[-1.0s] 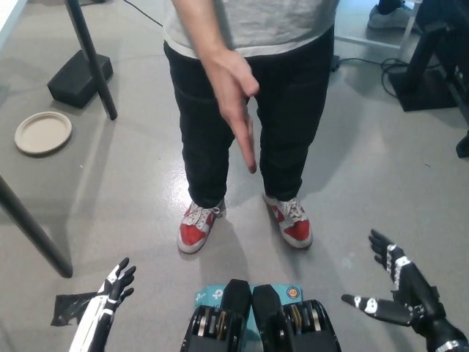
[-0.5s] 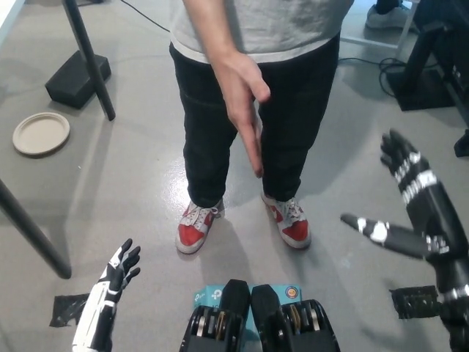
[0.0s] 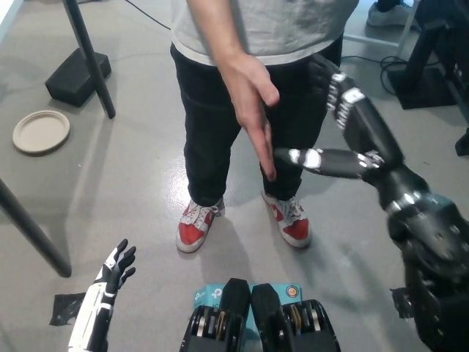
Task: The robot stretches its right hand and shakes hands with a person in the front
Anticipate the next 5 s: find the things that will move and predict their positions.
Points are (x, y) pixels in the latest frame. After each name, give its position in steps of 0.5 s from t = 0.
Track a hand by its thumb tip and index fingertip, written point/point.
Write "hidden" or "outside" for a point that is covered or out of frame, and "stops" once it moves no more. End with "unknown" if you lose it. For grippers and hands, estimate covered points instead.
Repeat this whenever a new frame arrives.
left robot hand: (116, 269)/(126, 240) (116, 270)/(126, 240) (119, 274)/(128, 241) (118, 276)/(125, 243) (118, 279)/(125, 245) (117, 277)/(125, 243) (118, 271)/(125, 237) (118, 270)/(126, 237) (118, 263)/(125, 230) (119, 259)/(126, 226) (119, 254)/(126, 222)
right robot hand: (275, 153)/(314, 55) (225, 130)/(274, 66) (206, 111)/(245, 65) (224, 67)/(236, 20) (241, 31)/(253, 4) (244, 79)/(253, 32) (242, 85)/(250, 43) (251, 60)/(261, 10) (279, 46)/(302, 1) (277, 84)/(293, 48) (254, 100)/(273, 41)
human hand: (275, 101)/(273, 180) (301, 92)/(305, 158) (292, 100)/(270, 144) (300, 90)/(277, 126) (344, 76)/(315, 110) (319, 95)/(295, 139) (311, 95)/(291, 131) (338, 89)/(310, 120) (381, 84)/(344, 114) (351, 95)/(326, 132) (338, 87)/(320, 128)

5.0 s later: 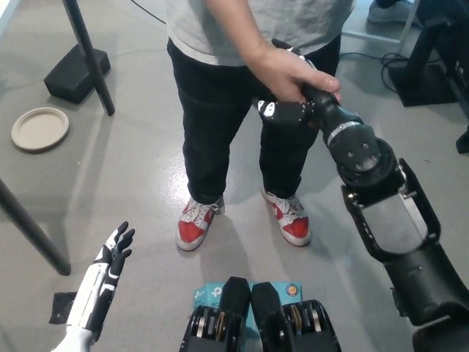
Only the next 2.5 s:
right robot hand: (254, 100)/(273, 41) (265, 129)/(293, 29) (323, 203)/(355, 122) (336, 254)/(368, 189) (331, 259)/(361, 195) (329, 260)/(358, 196)
human hand: (338, 87)/(320, 128) (314, 63)/(303, 123) (265, 66)/(273, 136) (178, 68)/(177, 109) (130, 56)/(130, 82) outside

